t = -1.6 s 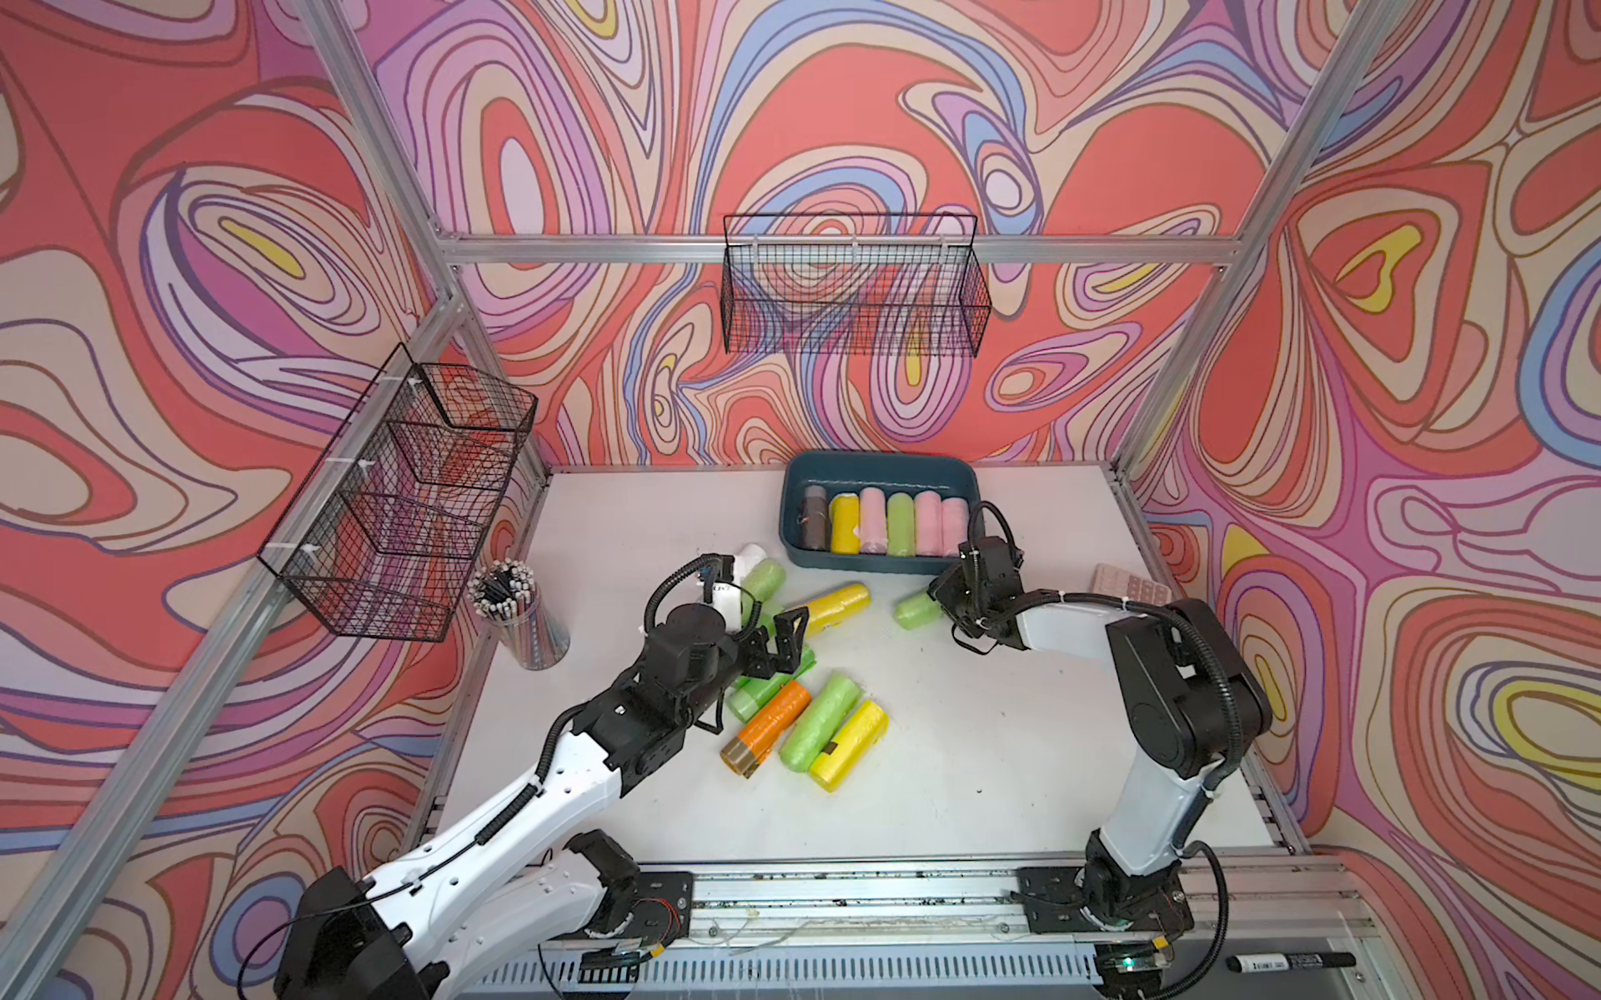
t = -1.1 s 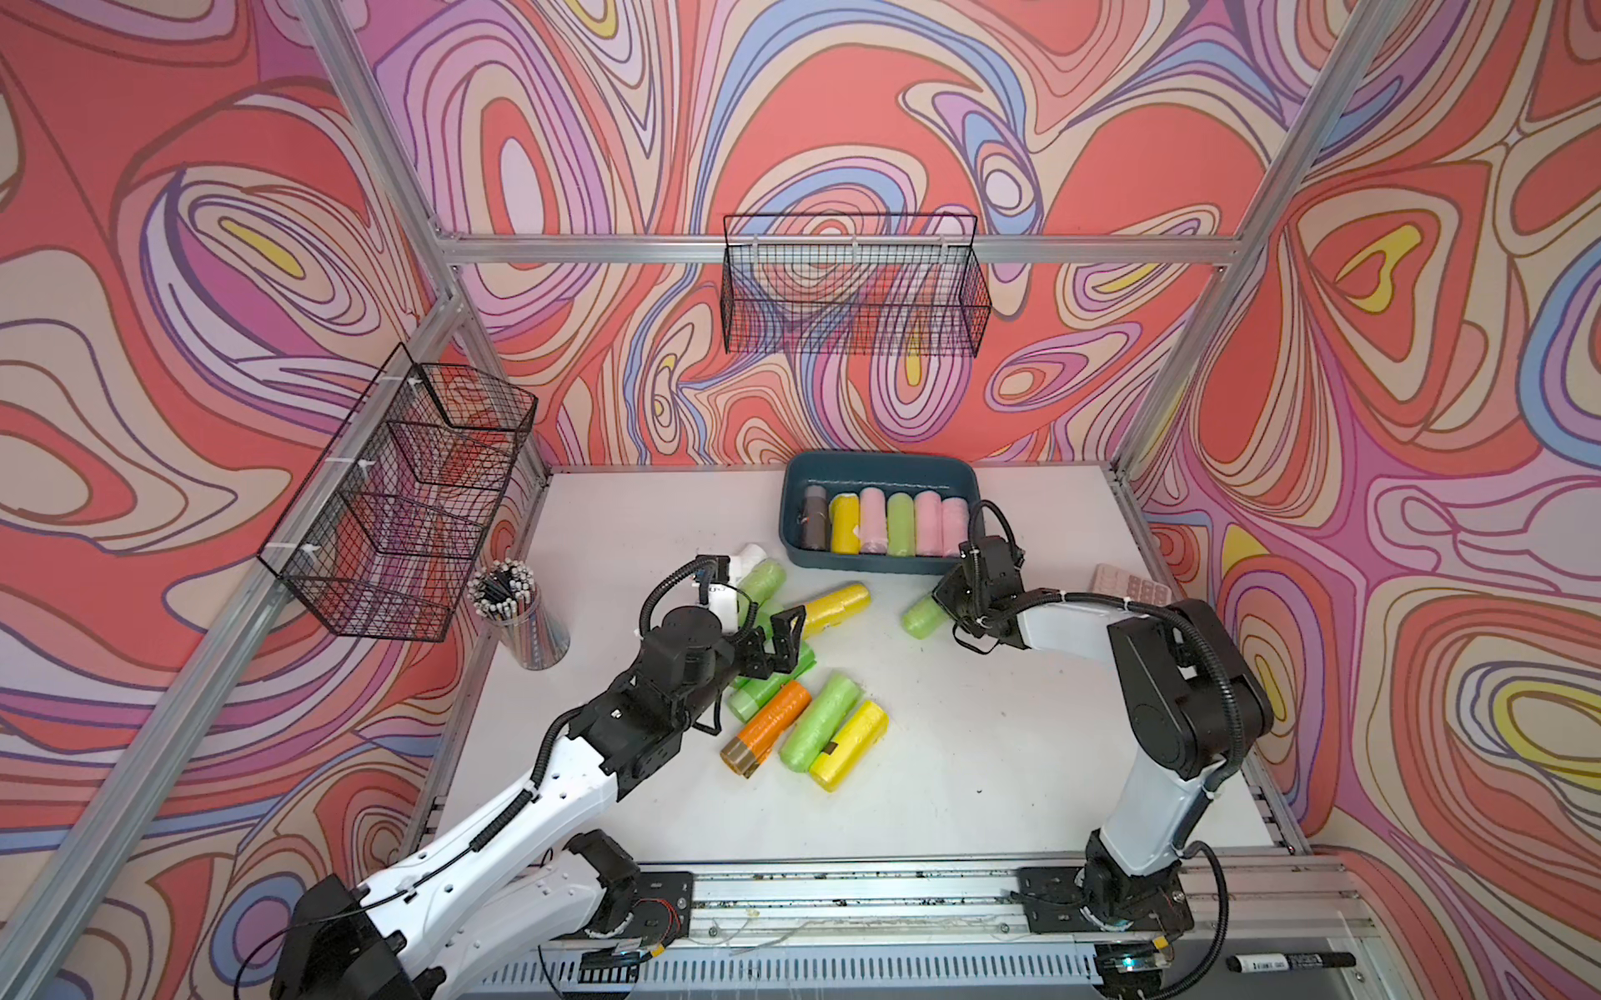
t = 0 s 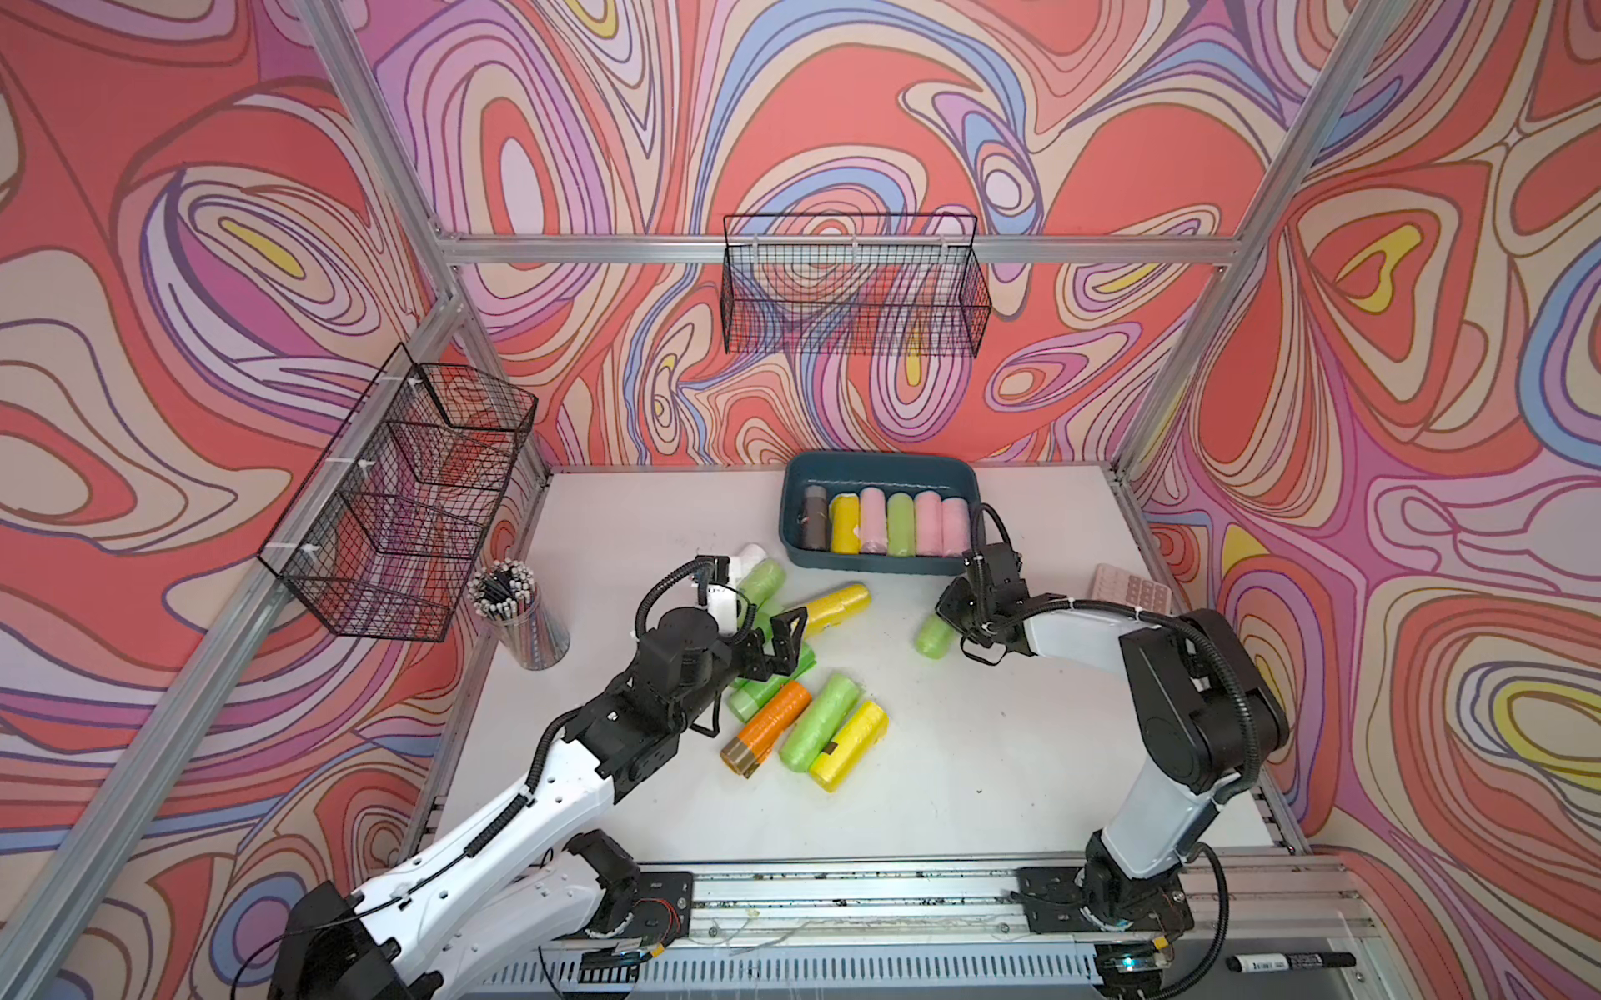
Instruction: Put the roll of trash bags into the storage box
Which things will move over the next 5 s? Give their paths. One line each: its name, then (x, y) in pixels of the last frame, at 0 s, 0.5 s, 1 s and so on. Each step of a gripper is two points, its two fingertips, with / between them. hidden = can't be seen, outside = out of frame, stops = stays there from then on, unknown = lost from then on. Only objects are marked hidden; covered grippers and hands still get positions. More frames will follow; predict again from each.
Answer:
pale green trash bag roll: (941, 627) (958, 645) (937, 566) (933, 524) (942, 516) stops
robot's left gripper: (742, 604)/(804, 612) (749, 602)/(810, 610) (773, 597)/(829, 606) (777, 582)/(837, 590) (785, 578)/(846, 584) (797, 567)/(858, 571) (784, 566)/(847, 572) (775, 583)/(837, 593) (779, 616)/(839, 626) (812, 660)/(867, 674) (823, 677)/(871, 691)
robot's right gripper: (942, 605)/(955, 615) (956, 619)/(969, 629) (938, 537)/(950, 546) (924, 505)/(938, 510) (936, 504)/(951, 506) (931, 498)/(948, 499) (913, 492)/(959, 495) (924, 491)/(975, 502) (943, 564)/(987, 580) (931, 613)/(964, 632) (926, 613)/(957, 632)

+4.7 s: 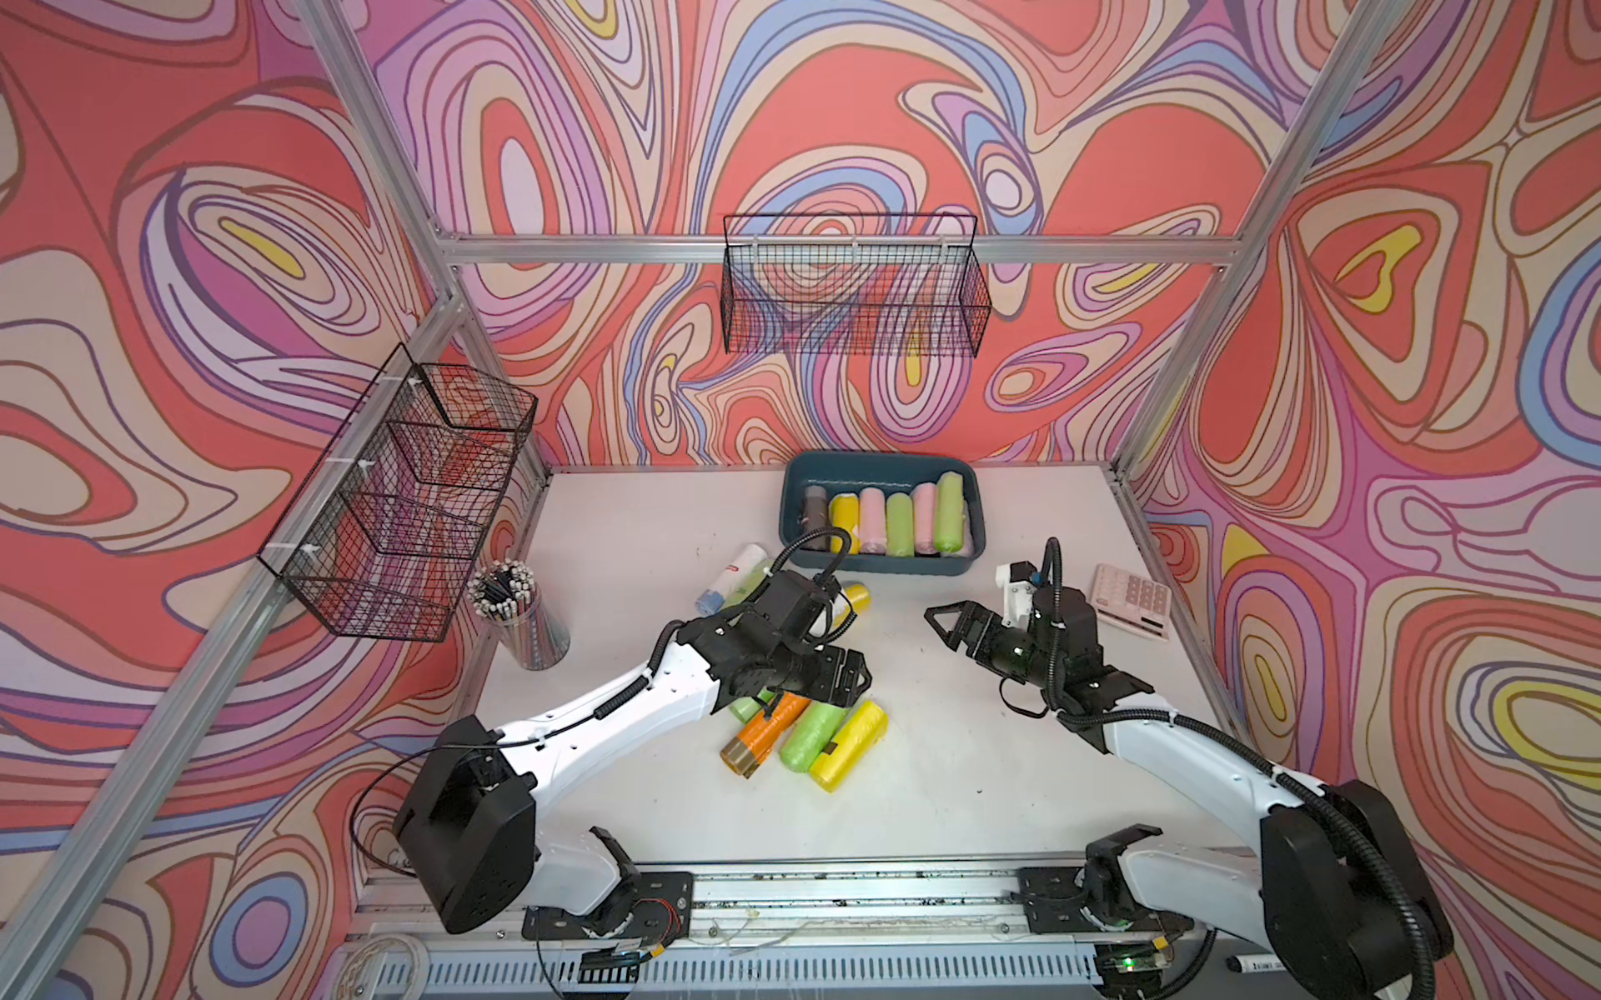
yellow trash bag roll: (848, 743) (848, 743) (848, 743) (848, 743) (850, 748) (851, 750) (858, 742) (878, 711) (878, 679) (886, 640) (890, 556)
robot's left gripper: (819, 670)/(869, 683) (825, 687)/(870, 701) (841, 710)/(882, 726) (840, 719)/(876, 732) (841, 731)/(875, 744) (844, 732)/(874, 743) (855, 730)/(868, 734) (884, 694)/(899, 699) (878, 661)/(892, 665) (892, 626)/(907, 629) (887, 543)/(901, 544)
robot's right gripper: (927, 613)/(959, 632) (930, 620)/(962, 638) (940, 639)/(974, 656) (951, 649)/(985, 666) (953, 647)/(990, 665) (959, 642)/(997, 659) (960, 643)/(999, 661) (957, 642)/(995, 661) (955, 657)/(991, 679) (953, 653)/(989, 674) (963, 620)/(1001, 641)

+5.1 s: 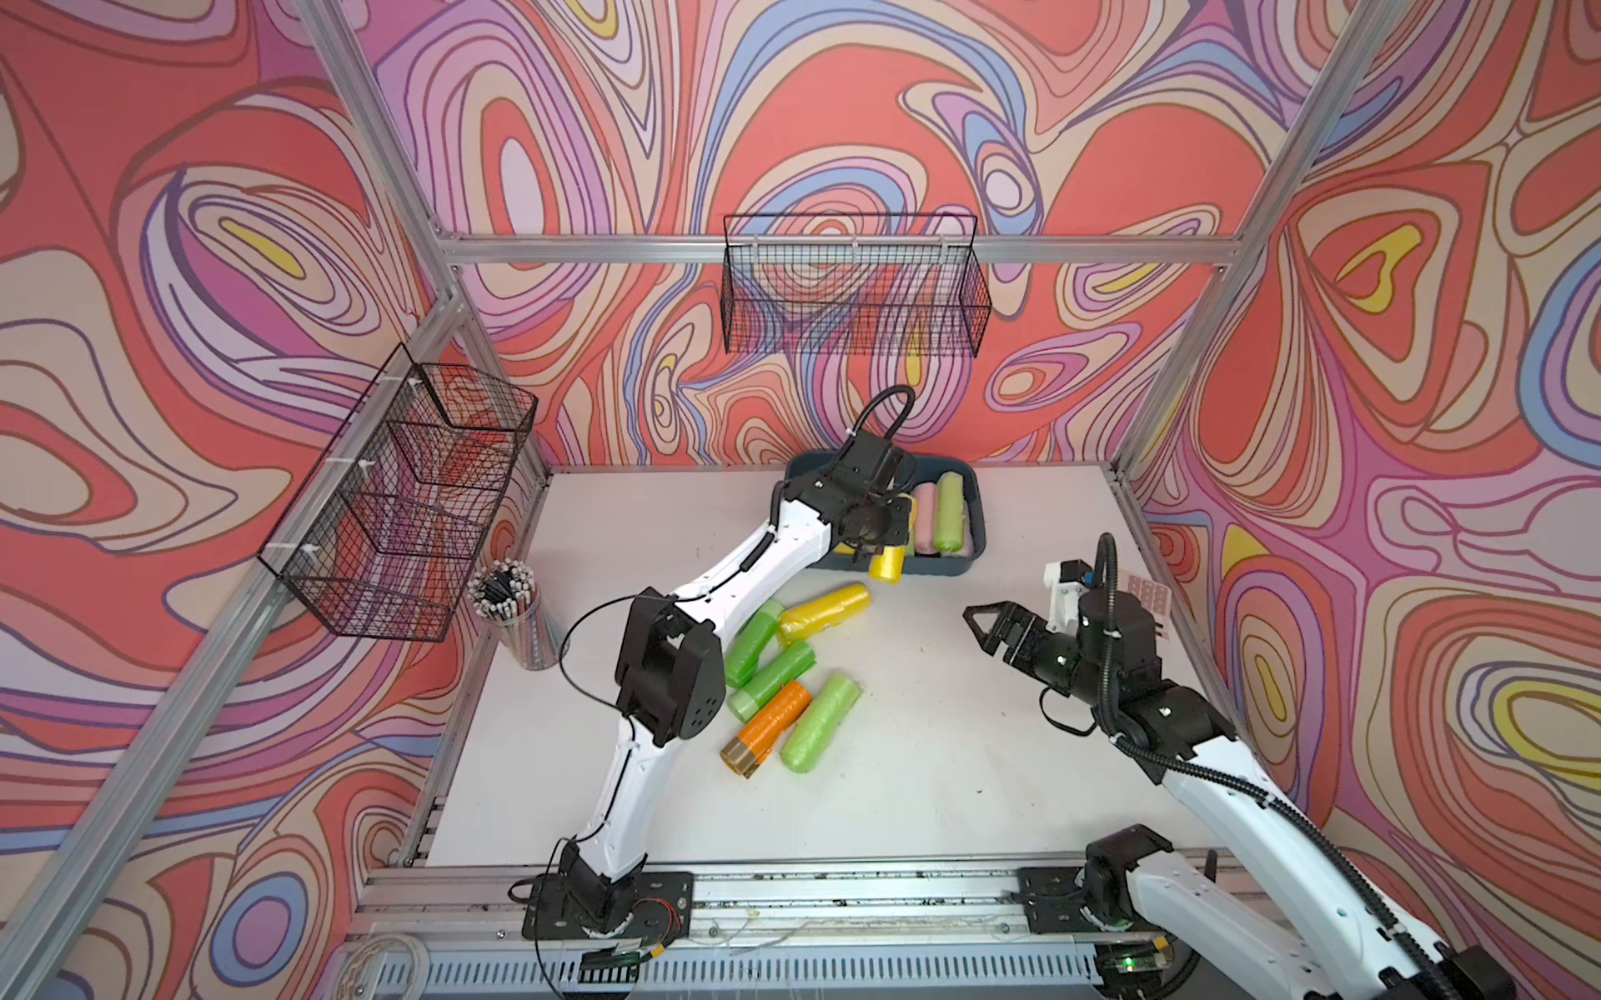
yellow trash bag roll: (891, 537) (909, 528) (923, 519) stops
robot's left gripper: (892, 527)/(906, 528) (920, 521)/(933, 521) (920, 503)/(932, 502) (915, 501)/(927, 501) (900, 495)/(939, 496) (883, 517)/(934, 521) (865, 501)/(921, 507) (815, 532)/(874, 538) (774, 580)/(835, 584) (731, 619)/(795, 621) (712, 639)/(776, 642)
robot's right gripper: (967, 611)/(1005, 633) (976, 596)/(1015, 620) (981, 585)/(1019, 611) (978, 584)/(1016, 611) (975, 582)/(1012, 611) (973, 577)/(1009, 607) (971, 592)/(1008, 623) (962, 607)/(997, 637) (905, 640)/(939, 668) (849, 671)/(885, 697) (816, 688)/(852, 716)

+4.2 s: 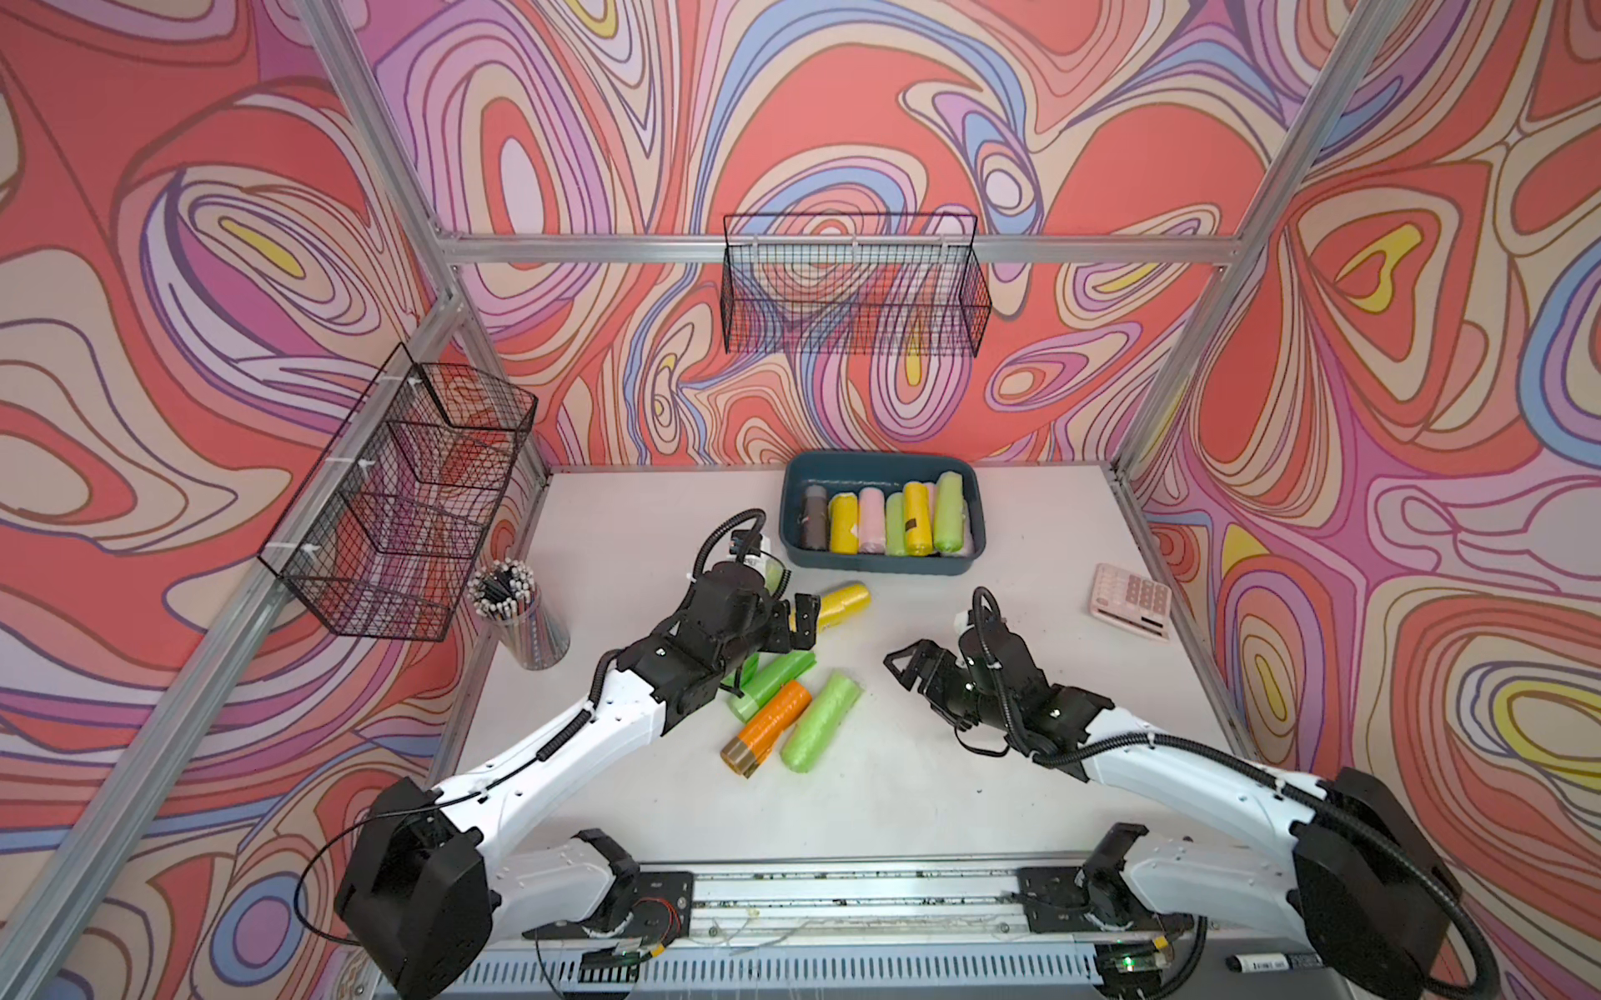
light green trash bag roll: (821, 722) (821, 722) (821, 722) (821, 722) (819, 724) (825, 721) (836, 715) (882, 685) (931, 650) (928, 615) (926, 580)
robot's left gripper: (755, 599)/(817, 602) (721, 627)/(785, 629) (712, 640)/(776, 642) (712, 640)/(776, 642) (712, 639)/(776, 642) (712, 639)/(776, 642) (715, 640)/(779, 645) (726, 635)/(789, 640) (772, 623)/(830, 625) (797, 611)/(854, 613) (802, 604)/(858, 606)
robot's right gripper: (886, 660)/(920, 687) (833, 678)/(868, 705) (811, 688)/(846, 717) (811, 695)/(838, 720) (812, 698)/(838, 721) (816, 702)/(829, 713) (833, 690)/(846, 699) (880, 658)/(893, 666) (927, 625)/(940, 631) (948, 599)/(961, 606) (928, 549)/(941, 554)

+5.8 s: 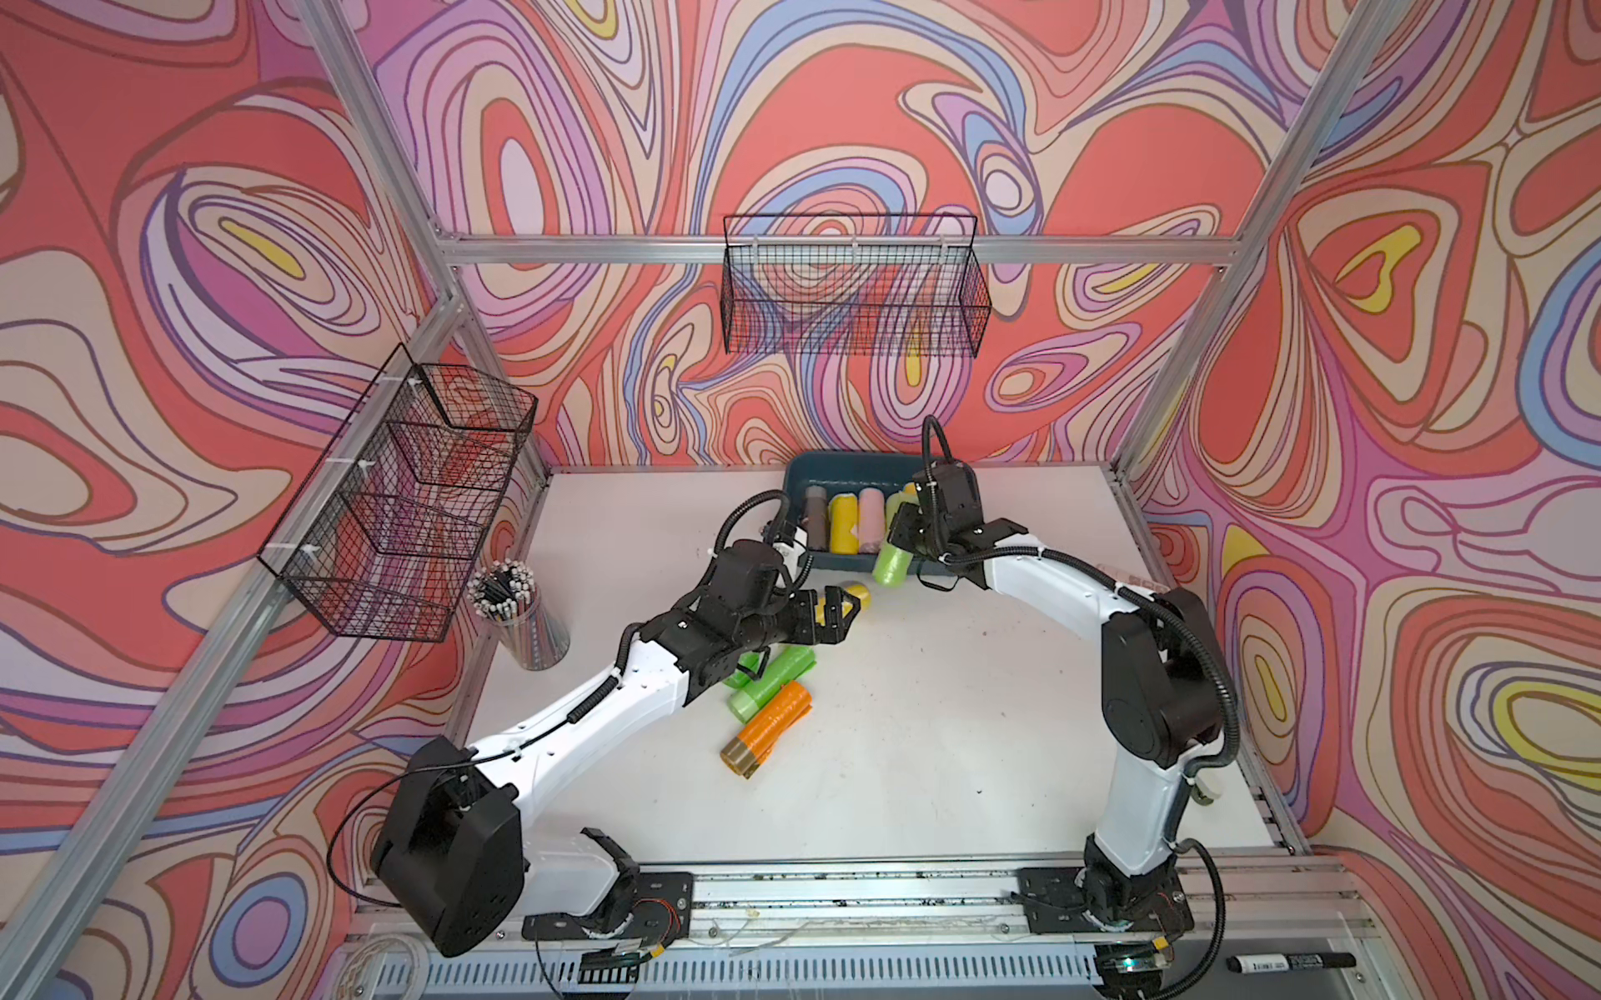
light green trash bag roll: (898, 545) (883, 515) (879, 513) (879, 509) stops
robot's left gripper: (802, 603)/(858, 605) (800, 600)/(856, 602) (798, 596)/(855, 598) (801, 593)/(859, 594) (800, 595)/(858, 596) (793, 593)/(852, 595) (767, 597)/(829, 600) (755, 632)/(814, 637) (764, 685)/(817, 695) (769, 696)/(820, 707) (768, 705)/(817, 715)
robot's right gripper: (896, 522)/(908, 527) (881, 493)/(892, 497) (878, 493)/(890, 495) (879, 482)/(891, 484) (882, 478)/(908, 483) (882, 467)/(926, 475) (919, 462)/(967, 475) (937, 498)/(985, 516) (925, 485)/(967, 507) stops

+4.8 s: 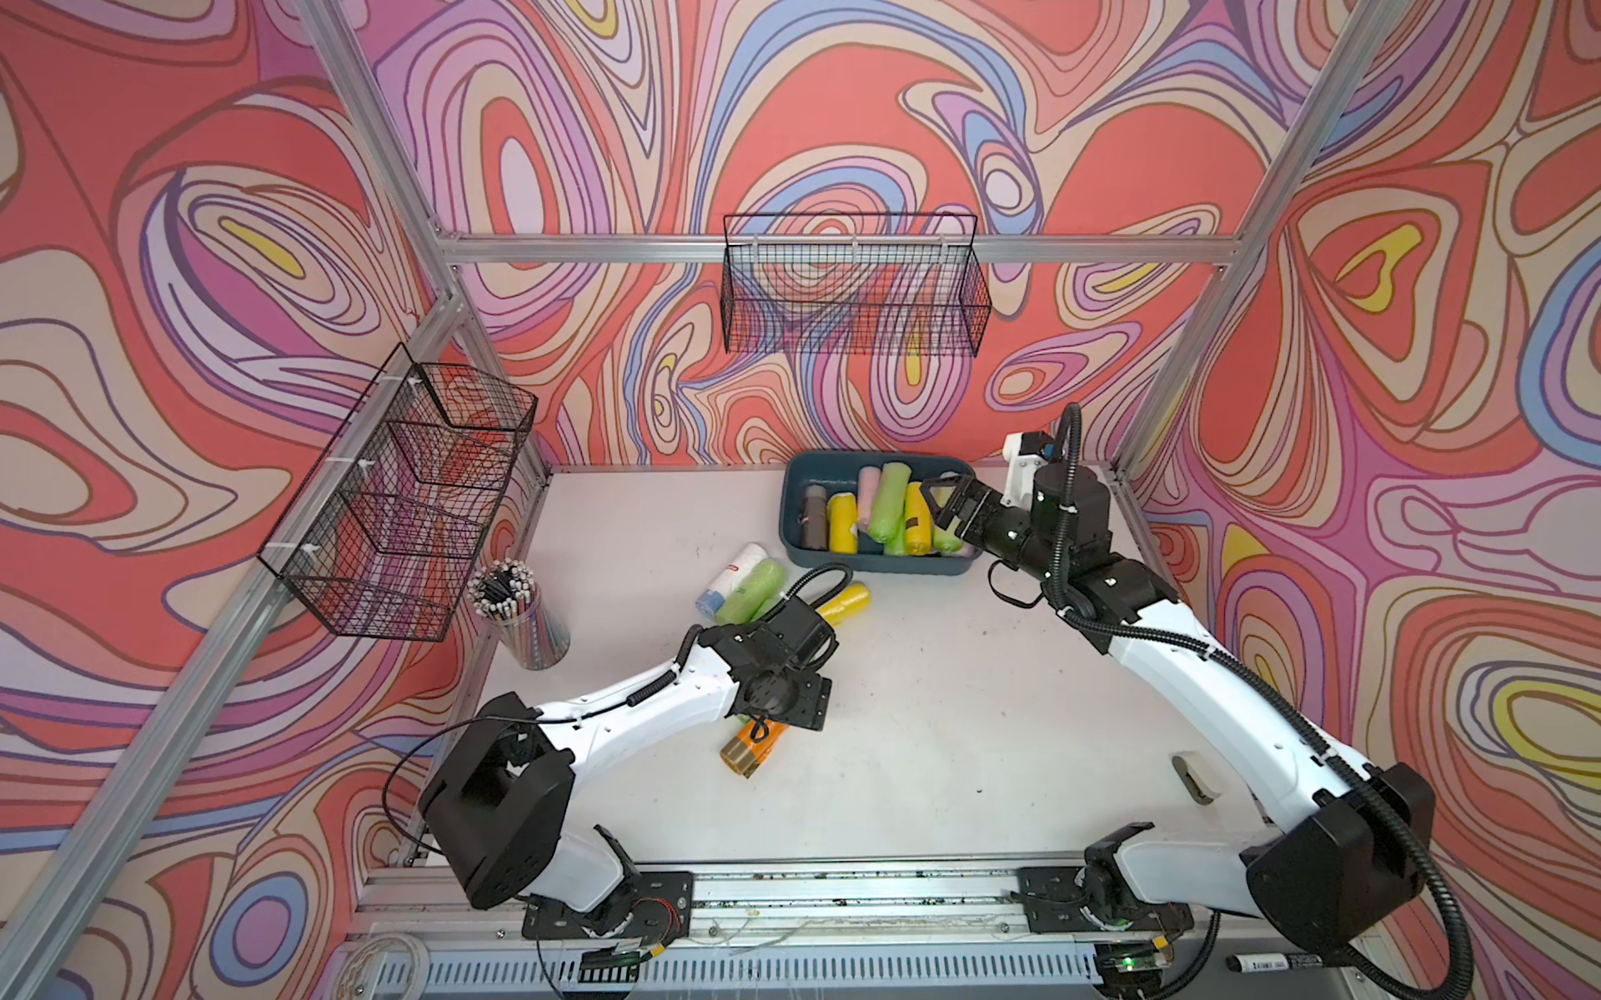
orange trash bag roll: (765, 727) (765, 727) (766, 730) (771, 739) (786, 742) (798, 726) (818, 700) (836, 663) (848, 628) (857, 595) (863, 567)
robot's left gripper: (770, 699)/(820, 710) (768, 708)/(816, 719) (767, 712)/(815, 723) (766, 723)/(811, 736) (778, 726)/(802, 734) (789, 717)/(808, 723) (819, 681)/(836, 685) (829, 647)/(846, 649) (849, 608)/(865, 611) (856, 572)/(872, 575) (869, 536)/(885, 538)
robot's right gripper: (923, 485)/(961, 505) (923, 481)/(959, 500) (921, 482)/(957, 502) (913, 494)/(948, 514) (910, 508)/(945, 528) (909, 551)/(946, 570) (916, 572)/(954, 590) (926, 579)/(964, 596) stops

